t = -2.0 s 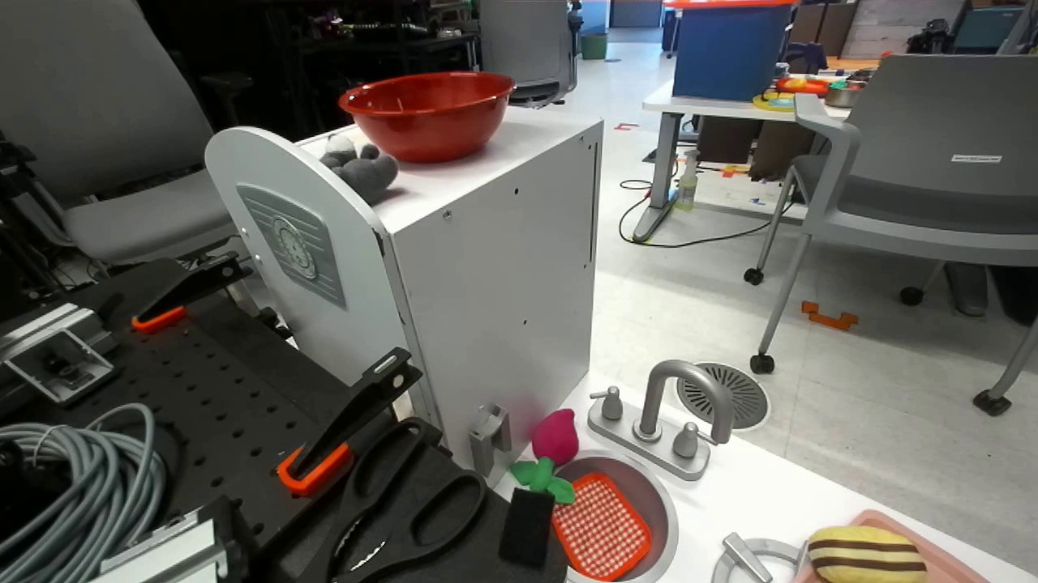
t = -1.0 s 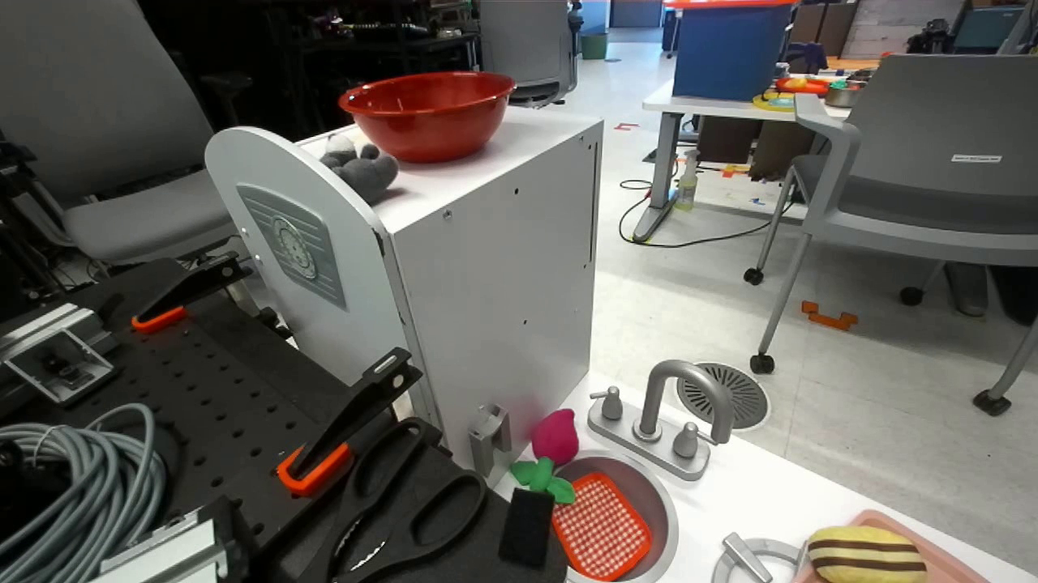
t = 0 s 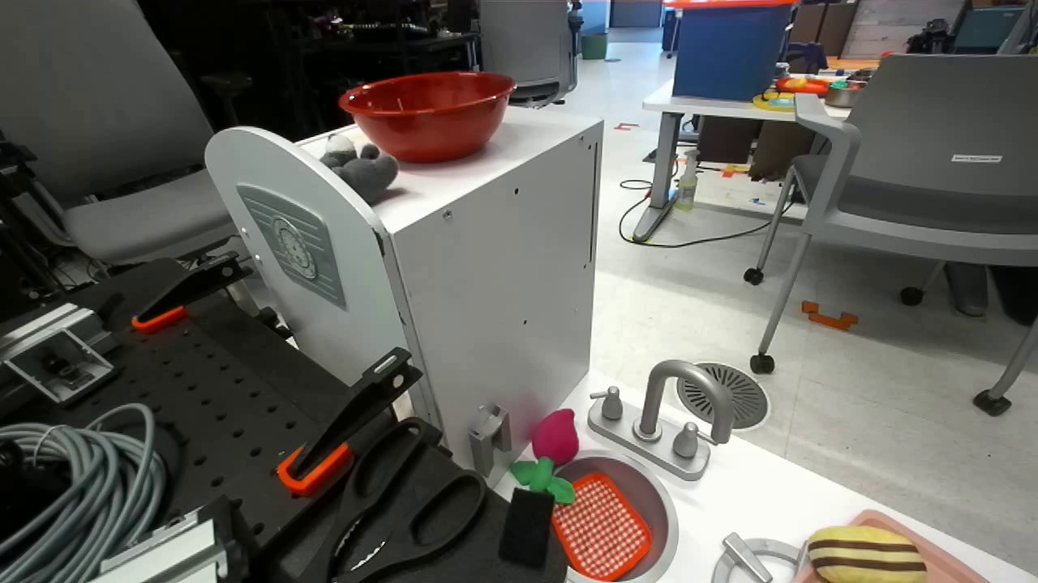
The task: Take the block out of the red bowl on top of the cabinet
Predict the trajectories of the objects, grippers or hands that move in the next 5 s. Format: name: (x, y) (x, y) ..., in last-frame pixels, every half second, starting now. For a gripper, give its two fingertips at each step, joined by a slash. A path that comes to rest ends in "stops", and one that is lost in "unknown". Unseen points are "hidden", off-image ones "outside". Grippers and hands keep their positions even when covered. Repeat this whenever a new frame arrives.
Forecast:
robot gripper: (347, 19)/(415, 31) (380, 21)/(452, 31) (390, 30)/(464, 42) (416, 68)/(491, 84) (430, 76)/(504, 93) (420, 70)/(494, 86) (412, 64)/(485, 81) (407, 81)/(478, 98) (406, 108)/(474, 126) (411, 117)/(467, 132) (427, 118)/(451, 128)

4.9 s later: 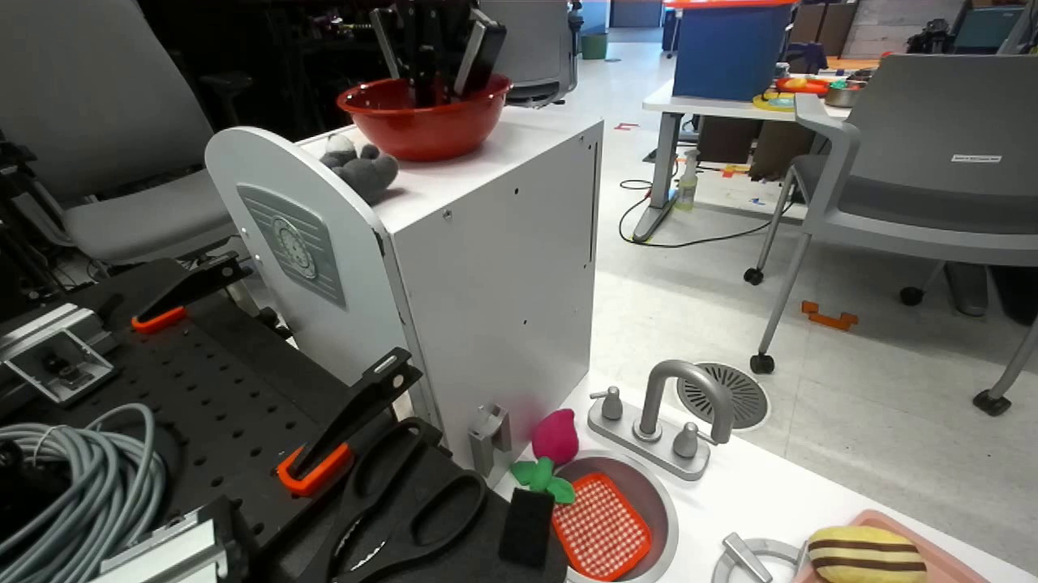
orange rectangular block: hidden hidden hidden (423, 110) (417, 96) (417, 79) (412, 72) (396, 84) (377, 90) (359, 97) (348, 104)
robot gripper: (427, 118)/(451, 128) (427, 118)/(451, 128) (427, 117)/(452, 125) (421, 101)/(448, 110) (416, 85)/(444, 95) (421, 67)/(448, 76) (419, 60)/(446, 71) (403, 72)/(428, 84) (386, 79)/(409, 92) (370, 87)/(391, 101) (364, 95)/(382, 110)

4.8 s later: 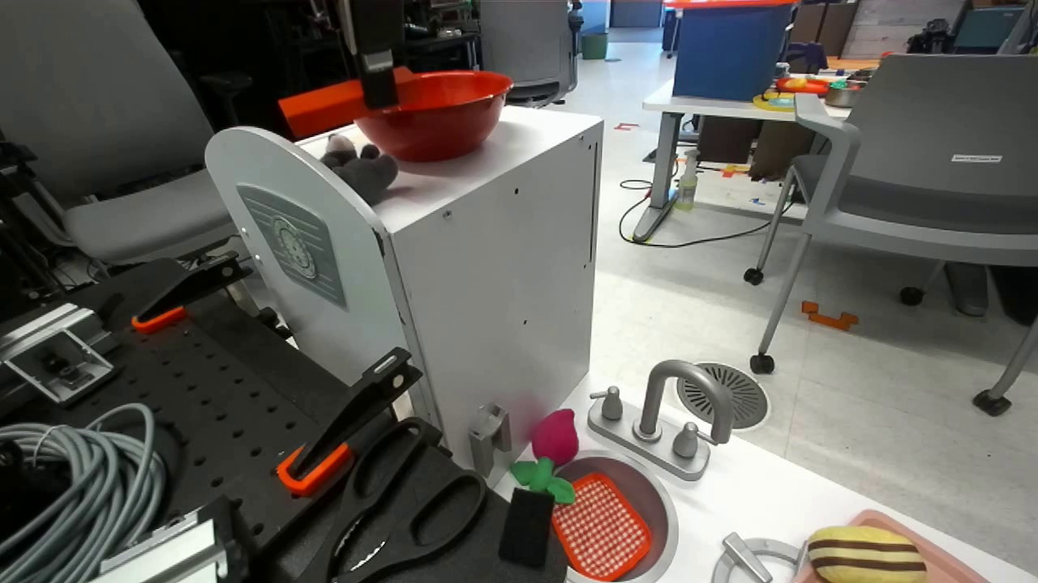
orange rectangular block: (347, 102) (350, 106) (351, 110) (345, 111) (353, 111) (371, 127) (389, 137) (407, 143) (421, 152) (429, 150) (437, 150)
robot gripper: (362, 92)/(381, 107) (367, 99)/(384, 115) (371, 106)/(385, 122) (369, 108)/(379, 128) (382, 109)/(388, 129) (400, 127)/(407, 148) (416, 139)/(424, 158) (429, 144)/(440, 162) (439, 152)/(452, 170) (446, 151)/(460, 167) (453, 151)/(468, 166)

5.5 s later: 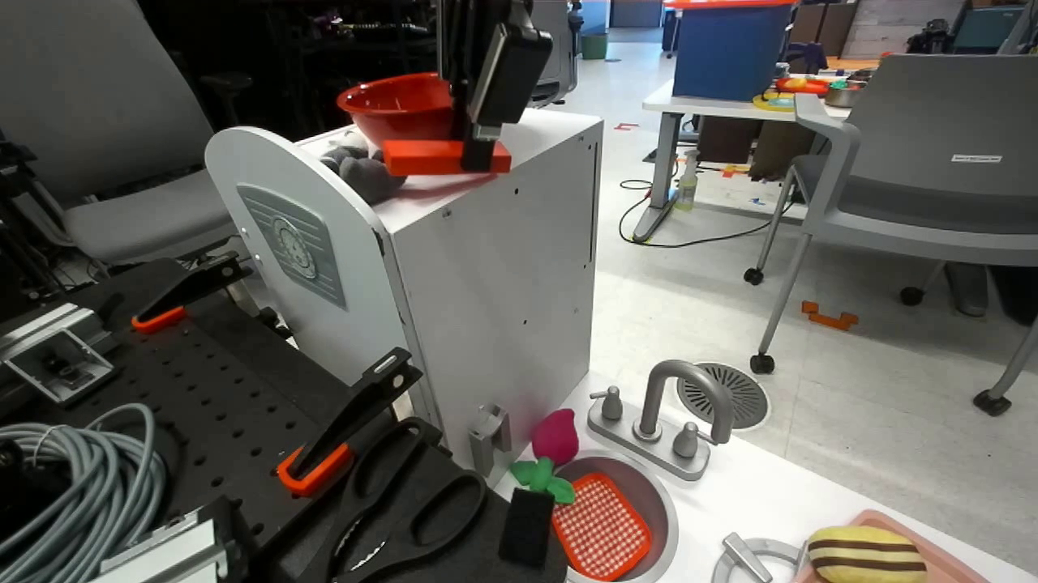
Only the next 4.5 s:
orange rectangular block: (446, 157) (456, 158) (461, 155) (460, 153) (461, 148) (468, 144) (472, 142) (467, 140) (464, 156) (464, 167)
red bowl: (425, 115) (425, 115) (425, 115) (423, 114) (420, 113) (418, 112) (418, 112) (414, 112) (408, 110) (402, 107)
robot gripper: (461, 157)/(475, 172) (471, 157)/(485, 170) (474, 152)/(490, 165) (473, 150)/(490, 163) (473, 144)/(491, 156) (478, 139)/(499, 150) (482, 136)/(503, 148) (476, 134)/(498, 145) (468, 125)/(503, 141) (459, 111)/(514, 136)

